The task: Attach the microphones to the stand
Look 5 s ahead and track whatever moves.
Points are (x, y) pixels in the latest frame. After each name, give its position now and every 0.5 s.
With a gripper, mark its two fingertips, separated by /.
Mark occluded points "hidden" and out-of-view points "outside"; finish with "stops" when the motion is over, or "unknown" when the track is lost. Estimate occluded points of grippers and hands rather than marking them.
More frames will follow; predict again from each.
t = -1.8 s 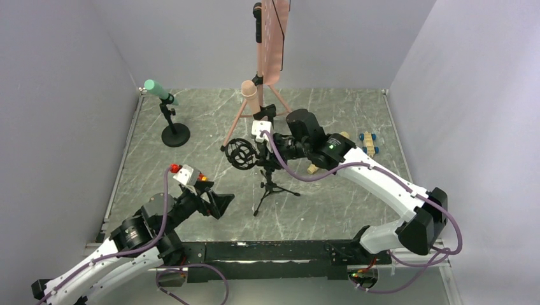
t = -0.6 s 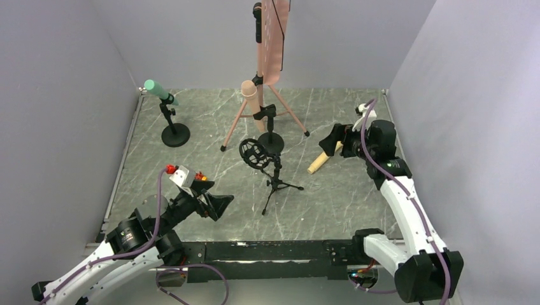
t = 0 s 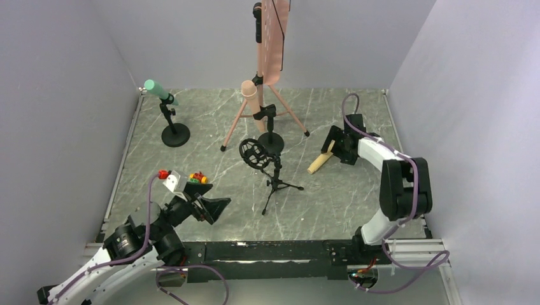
cream yellow microphone: (329, 152) (331, 153) (333, 151) (346, 124) (352, 104) (346, 105) (338, 113) (299, 126) (287, 148) (294, 163) (298, 162)
robot's left gripper: (213, 185)/(230, 198) (213, 187)/(230, 199) (210, 189)/(222, 213) (260, 160)/(267, 188) (312, 133)/(329, 150) (334, 129)/(352, 140) (334, 135)/(341, 139) (290, 145)/(295, 153) (265, 179)/(268, 188) (275, 184)/(278, 193) (278, 183)/(281, 191)
robot's right gripper: (323, 151)/(341, 160) (325, 151)/(339, 157) (328, 153)/(335, 156) (342, 120)/(350, 122) (345, 96)/(353, 97) (338, 103)/(345, 104) (330, 111)/(345, 110) (329, 143)/(345, 118) (325, 156)/(326, 128) (312, 158)/(306, 128) (310, 167)/(300, 140)

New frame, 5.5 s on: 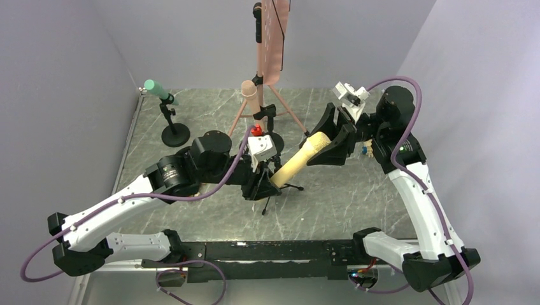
cream yellow microphone: (300, 160) (303, 147) (298, 122) (294, 125) (293, 128) (292, 129) (285, 130) (272, 138) (260, 148) (250, 159) (250, 159)
robot's left gripper: (279, 183)/(281, 191) (262, 163)/(274, 190) (207, 163)/(227, 181) (205, 168)/(225, 183) (206, 169)/(226, 183) (208, 169)/(228, 184) (208, 169)/(229, 184) (209, 171)/(229, 186) (210, 172)/(230, 187) (209, 173)/(229, 188) (200, 165)/(224, 177)
robot's right gripper: (307, 161)/(300, 147) (319, 148)/(314, 132) (309, 117)/(310, 102) (301, 126)/(303, 114) (301, 126)/(303, 113) (300, 128)/(303, 115) (291, 126)/(292, 116) (278, 133)/(279, 122) (265, 145)/(266, 135) (261, 161)/(263, 142) (308, 133)/(320, 117)

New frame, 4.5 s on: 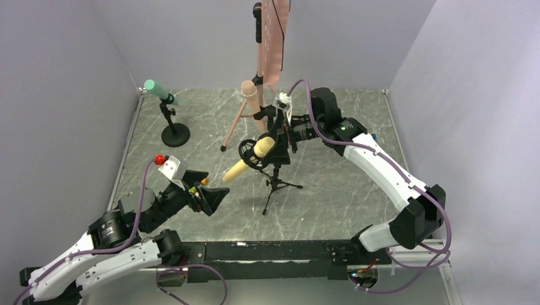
robot's left gripper: (209, 173)/(229, 188) (199, 164)/(223, 176) (166, 131)/(191, 131) (175, 150)/(198, 152) stops
robot's right gripper: (261, 160)/(263, 142) (309, 133)/(322, 117) (351, 128)/(375, 129) (365, 131)/(389, 138) (369, 129)/(393, 138) (369, 129)/(393, 139) (369, 130)/(393, 139) (370, 130)/(393, 140) (312, 177)/(318, 154) (283, 173)/(281, 152) (270, 170)/(269, 160)

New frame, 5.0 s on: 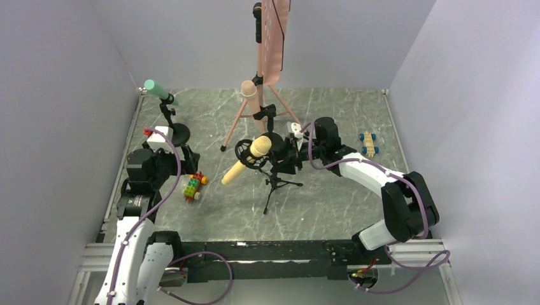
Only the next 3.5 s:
cream yellow microphone: (247, 159) (261, 143) (295, 119) (330, 95) (340, 88) stops
black tripod stand with shock mount: (267, 172) (278, 161) (305, 142) (332, 123) (340, 117) stops
robot's left gripper: (174, 152)/(198, 154) (174, 152)/(198, 155) (174, 152)/(198, 155) (173, 152)/(198, 155) (173, 152)/(198, 155) (171, 151)/(196, 153) (165, 124)/(191, 126) (164, 134)/(191, 139)
robot's right gripper: (270, 170)/(269, 161) (284, 161)/(284, 160) (334, 136)/(335, 135) (345, 117)/(346, 116) (340, 118)/(353, 112) (361, 120)/(386, 113) (372, 121)/(397, 128) (382, 119)/(408, 128)

